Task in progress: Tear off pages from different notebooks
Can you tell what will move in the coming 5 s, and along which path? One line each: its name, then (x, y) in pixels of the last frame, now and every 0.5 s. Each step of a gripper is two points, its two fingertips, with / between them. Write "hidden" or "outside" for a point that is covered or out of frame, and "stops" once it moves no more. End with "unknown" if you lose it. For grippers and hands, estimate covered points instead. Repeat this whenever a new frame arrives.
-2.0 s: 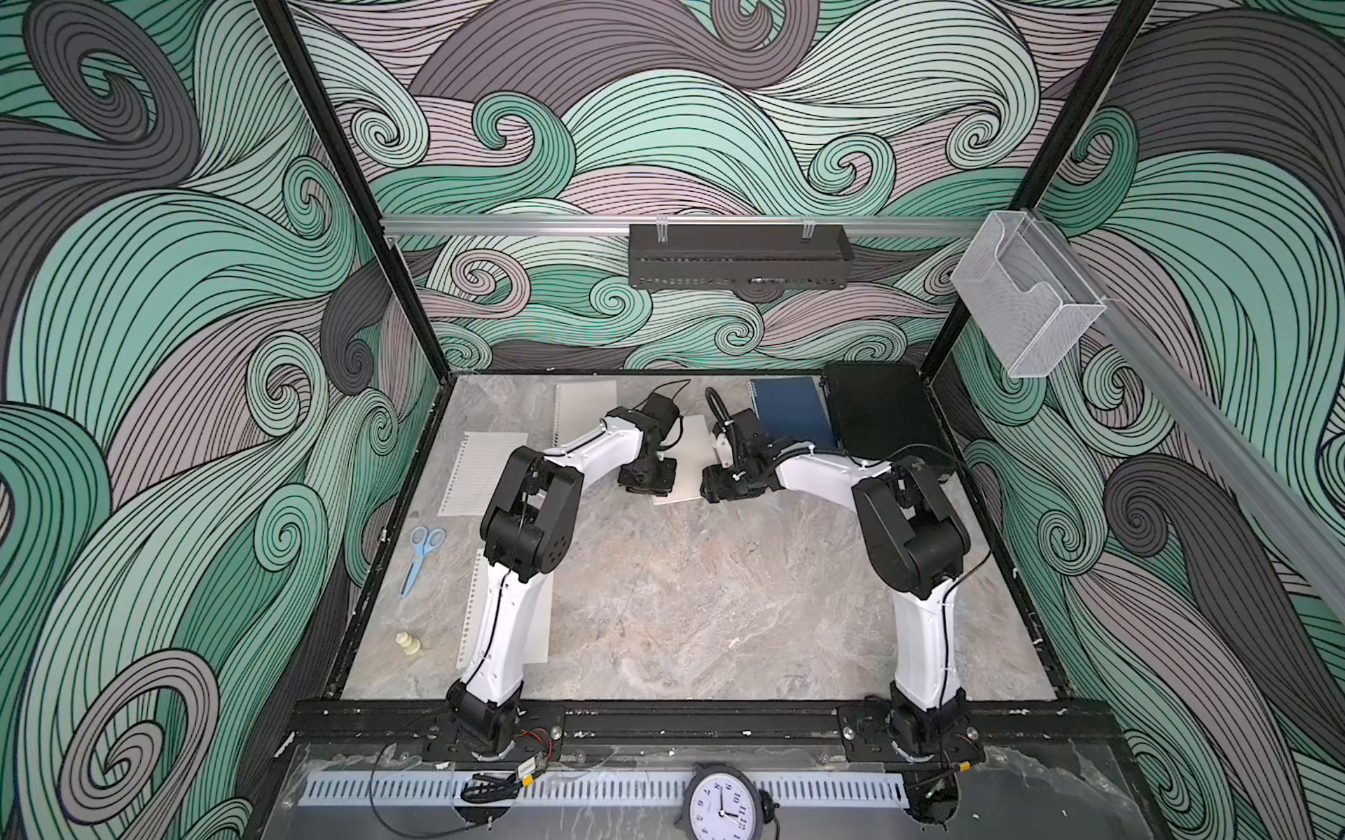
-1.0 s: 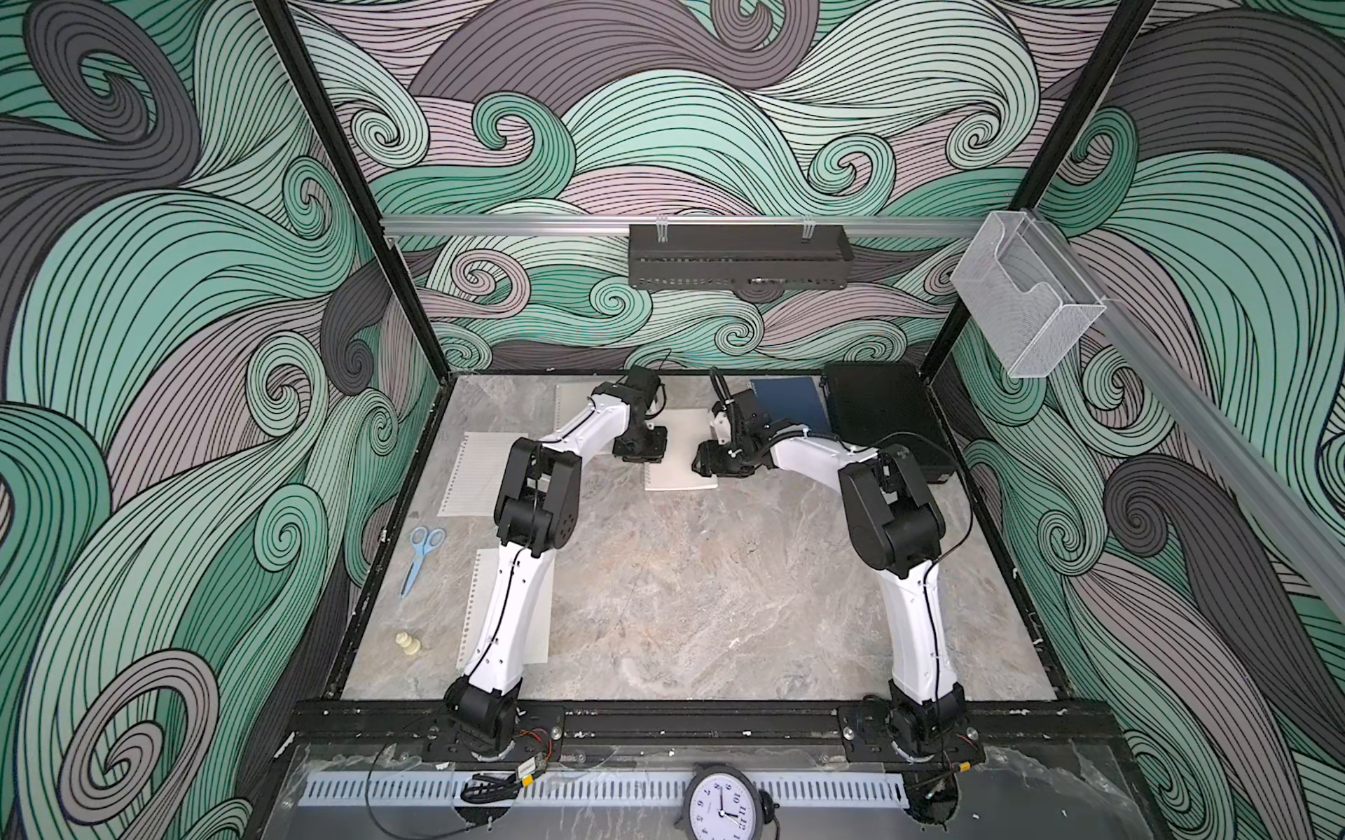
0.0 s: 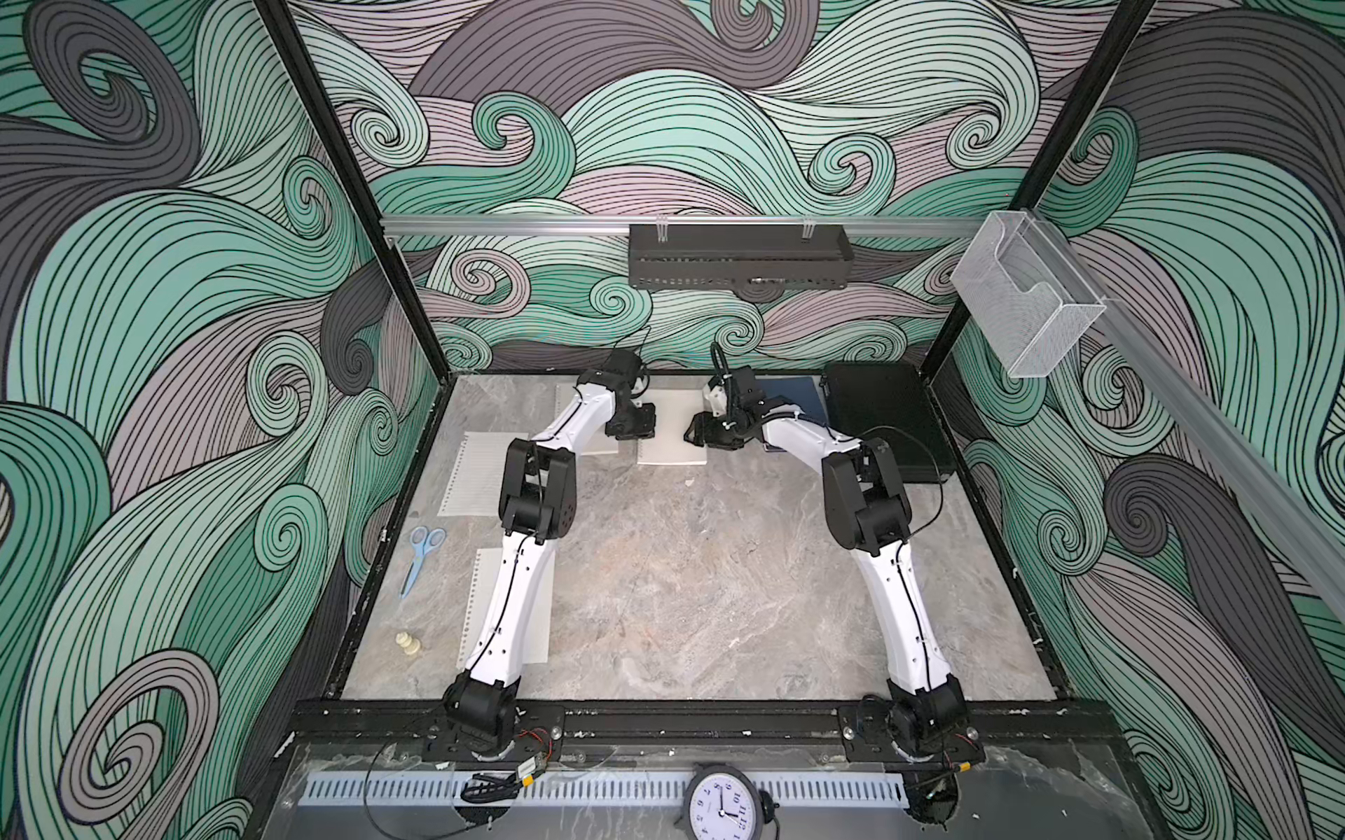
robot's left gripper: (641, 437)/(655, 436) (639, 427)/(660, 426) (629, 409)/(654, 406) (636, 463)/(662, 464) (650, 494)/(675, 497) (655, 503)/(680, 506) stops
robot's right gripper: (685, 438)/(705, 440) (684, 426)/(705, 430) (706, 422)/(733, 423) (750, 464)/(781, 463) (762, 448)/(795, 446) (760, 433)/(784, 431) (756, 424)/(774, 423) (757, 426)/(772, 426) (758, 434)/(770, 433) (756, 436)/(766, 436) (752, 458)/(761, 459)

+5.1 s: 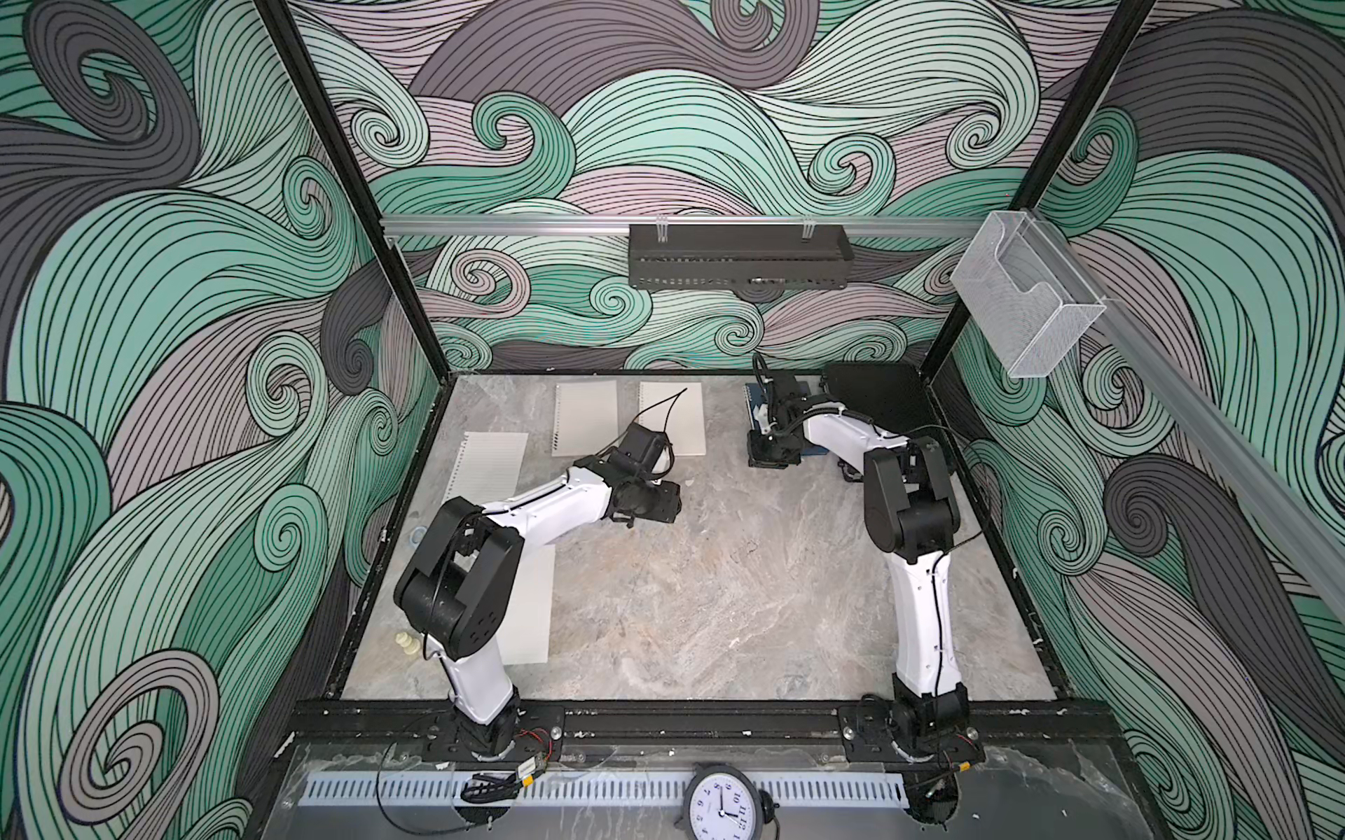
blue spiral notebook: (788, 418) (788, 418) (788, 418) (788, 418) (788, 418) (788, 418) (782, 430) (771, 448) (767, 454) stops
robot's left gripper: (655, 504)/(679, 508) (657, 504)/(681, 508) (656, 506)/(681, 510) (658, 507)/(682, 511) (659, 507)/(683, 512) (658, 509)/(683, 514) (657, 510)/(682, 515) (663, 505)/(688, 510) (667, 511)/(692, 515) (668, 513)/(692, 517) (685, 493)/(709, 496)
robot's right gripper: (751, 463)/(760, 464) (750, 438)/(770, 438) (754, 432)/(773, 431) (750, 439)/(769, 439) (740, 433)/(763, 433) (737, 429)/(758, 430) (738, 443)/(758, 444) (735, 472)/(757, 473) (763, 431)/(795, 433) (777, 443)/(812, 447) (780, 476)/(808, 480)

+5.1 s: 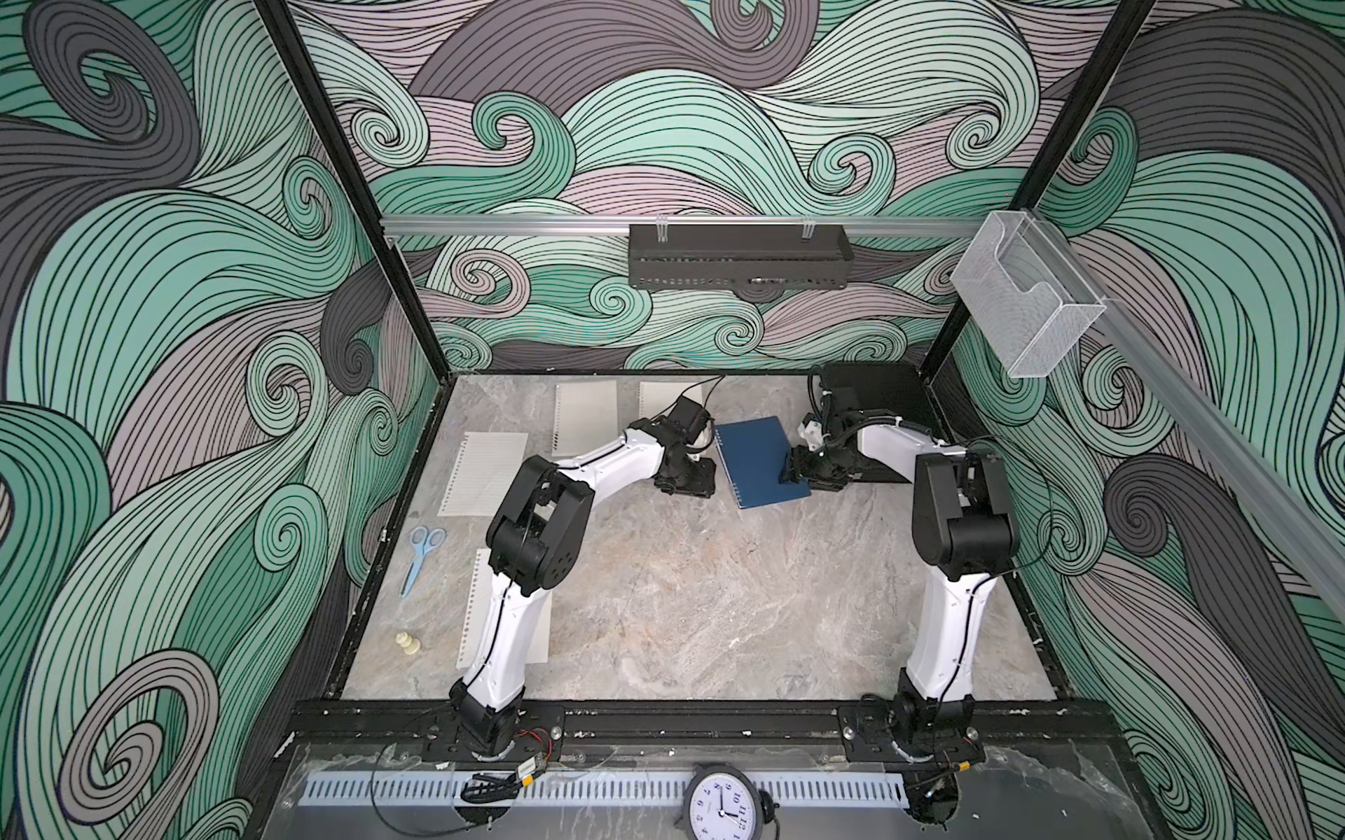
blue spiral notebook: (763, 462) (763, 462) (761, 460) (763, 466) (761, 483) (761, 500) (767, 512) stops
robot's left gripper: (690, 488)/(713, 491) (709, 476)/(732, 477) (723, 477)/(745, 477) (727, 482)/(746, 481) (726, 496)/(744, 495) (725, 514)/(744, 514) (729, 529)/(748, 529) (727, 516)/(750, 516) (725, 498)/(748, 498) (725, 507)/(747, 506) (726, 514)/(746, 513)
robot's right gripper: (780, 481)/(807, 486) (776, 473)/(803, 479) (773, 474)/(796, 481) (775, 487)/(798, 493) (773, 509)/(796, 516) (774, 525)/(798, 532) (778, 539)/(804, 546) (783, 529)/(811, 537) (784, 517)/(814, 526) (781, 508)/(808, 517) (778, 507)/(804, 516)

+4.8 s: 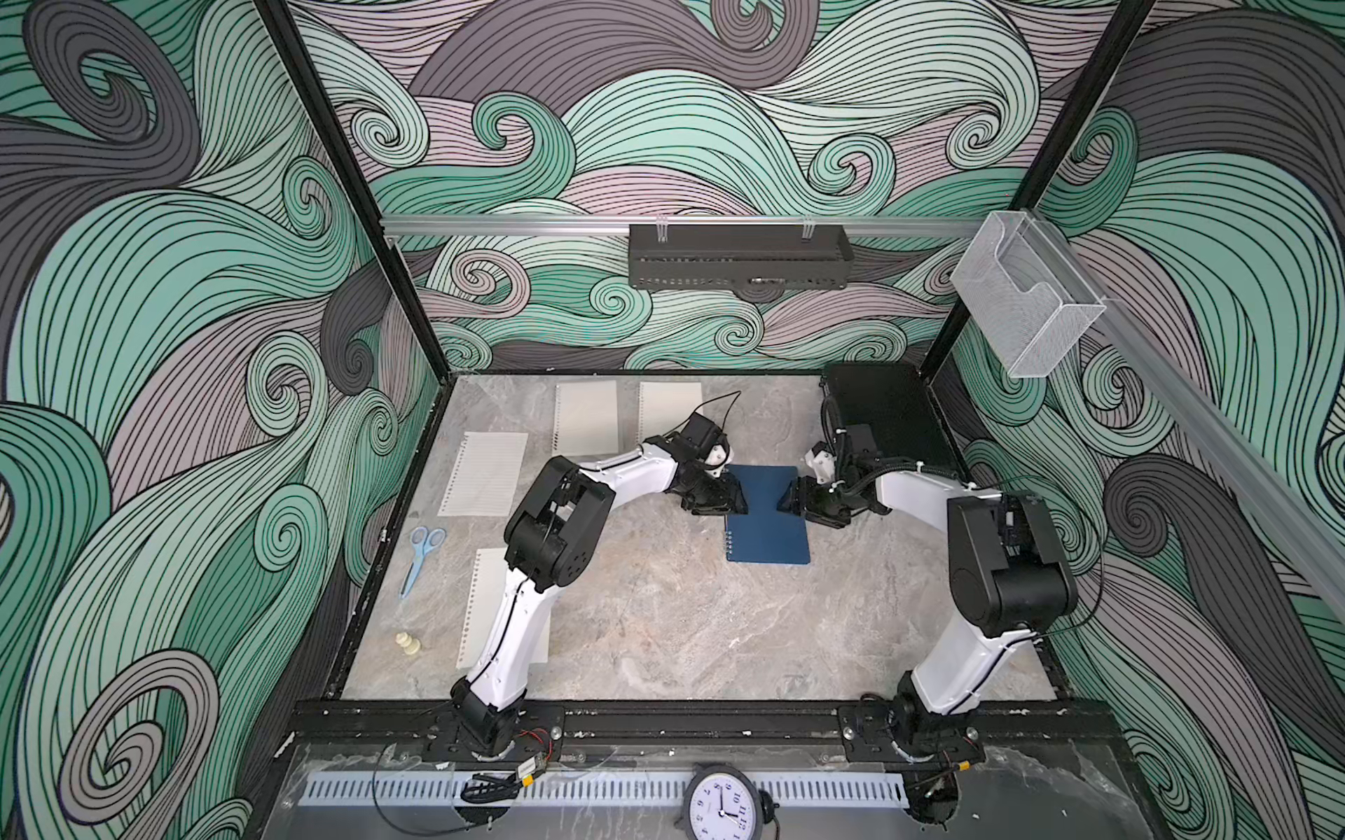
blue spiral notebook: (767, 512) (767, 512) (769, 511) (770, 510) (780, 524) (785, 532) (784, 530) (779, 531) (761, 532) (753, 535) (751, 537)
robot's left gripper: (725, 512)/(746, 511) (727, 515)/(747, 513) (729, 516)/(749, 515) (731, 518)/(751, 517) (734, 525)/(753, 524) (726, 522)/(746, 521) (690, 508)/(709, 505) (673, 509)/(692, 505) (670, 511)/(689, 507) (663, 517)/(682, 513) (654, 515)/(674, 512)
robot's right gripper: (779, 507)/(805, 516) (778, 504)/(803, 512) (780, 496)/(800, 504) (787, 500)/(790, 501) (798, 516)/(799, 516) (798, 524)/(806, 526) (780, 508)/(790, 509) (742, 498)/(754, 497) (701, 504)/(716, 501) (743, 467)/(767, 465) (798, 444)/(826, 447)

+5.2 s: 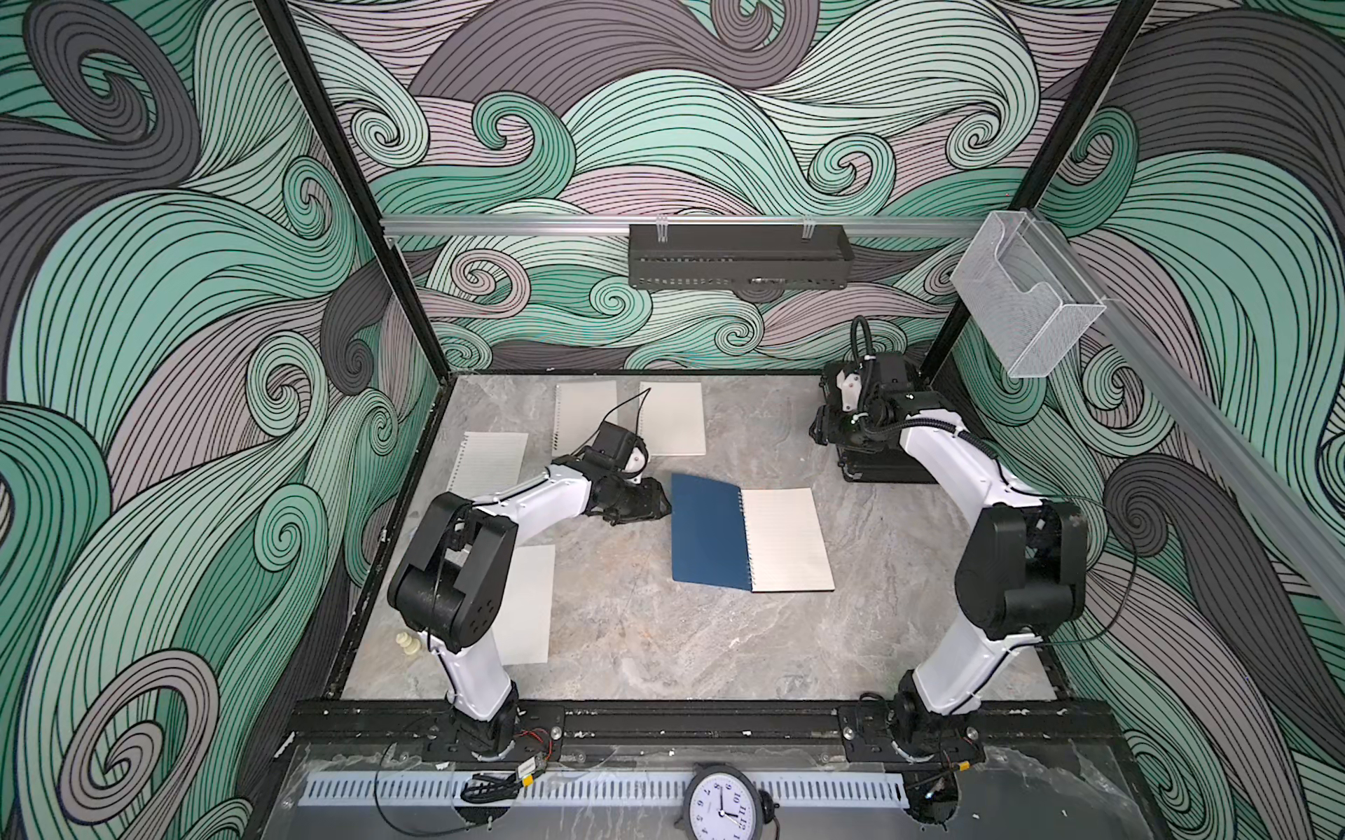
blue spiral notebook: (750, 538) (748, 540) (748, 540) (748, 540) (748, 540) (748, 540) (748, 540) (746, 540) (738, 540) (720, 541) (712, 540)
robot's left gripper: (648, 513)/(668, 510) (646, 511)/(667, 508) (675, 512)/(696, 511) (701, 525)/(721, 524) (711, 531)/(730, 531) (712, 535)/(731, 535) (712, 535)/(731, 535) (715, 537)/(734, 538) (713, 538)/(732, 539) (708, 535)/(728, 536) (710, 525)/(737, 530)
robot's right gripper: (811, 432)/(841, 437) (815, 448)/(845, 453) (790, 510)/(820, 514) (795, 524)/(822, 527) (795, 530)/(820, 533) (797, 530)/(822, 533) (796, 532)/(821, 535) (796, 529)/(819, 533) (789, 533)/(812, 535) (765, 538)/(788, 540) (784, 523)/(810, 529)

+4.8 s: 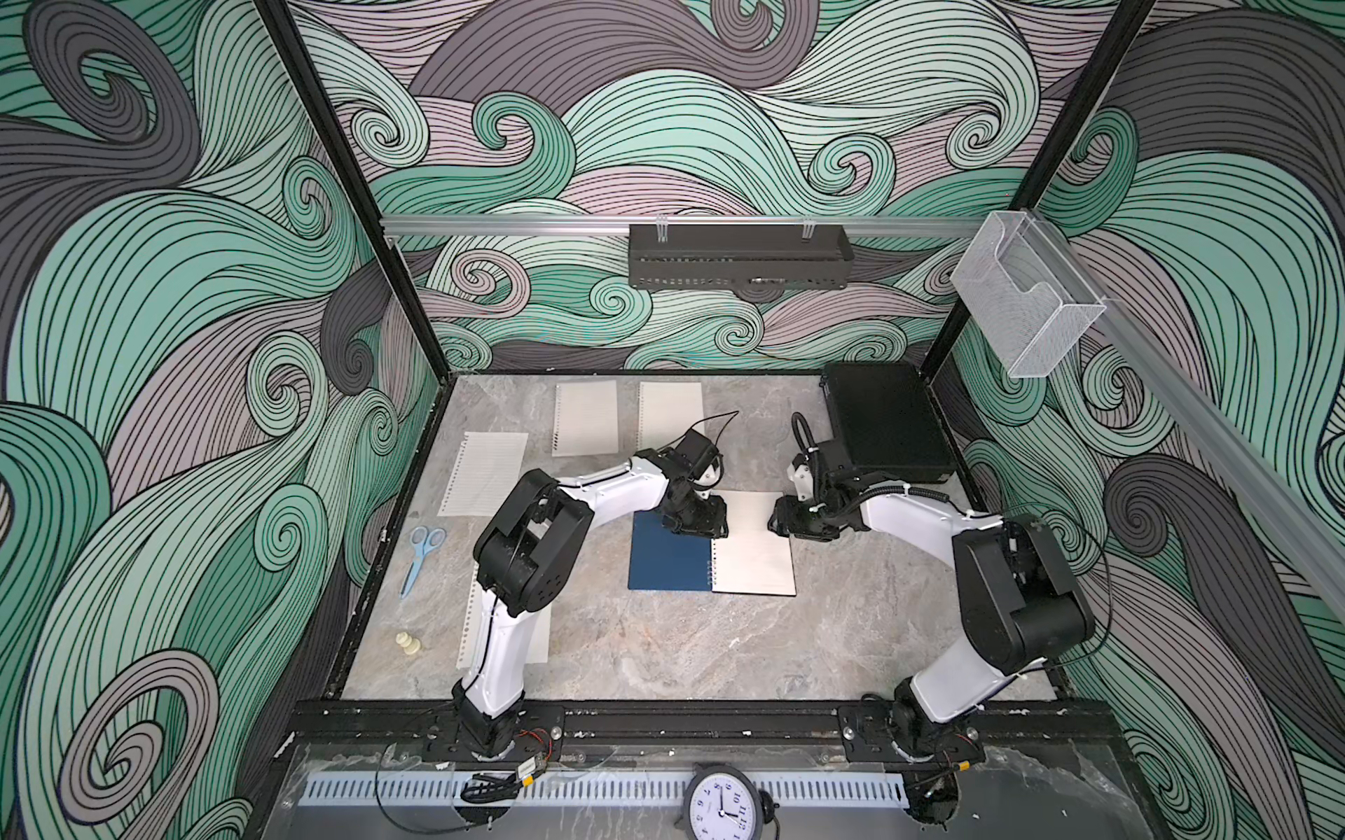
robot's left gripper: (704, 533)/(727, 535) (727, 519)/(757, 528) (744, 535)/(778, 554) (738, 546)/(778, 579) (737, 550)/(771, 580) (746, 558)/(761, 571) (745, 562)/(747, 563) (741, 544)/(760, 557) (731, 525)/(762, 551) (729, 531)/(764, 566) (731, 538)/(760, 569)
robot's right gripper: (770, 527)/(794, 530) (796, 524)/(825, 532) (803, 523)/(831, 533) (803, 524)/(830, 534) (803, 526)/(831, 536) (802, 529)/(829, 540) (794, 532)/(819, 544) (793, 531)/(817, 544) (807, 522)/(830, 536) (808, 521)/(831, 536) (798, 527)/(820, 543)

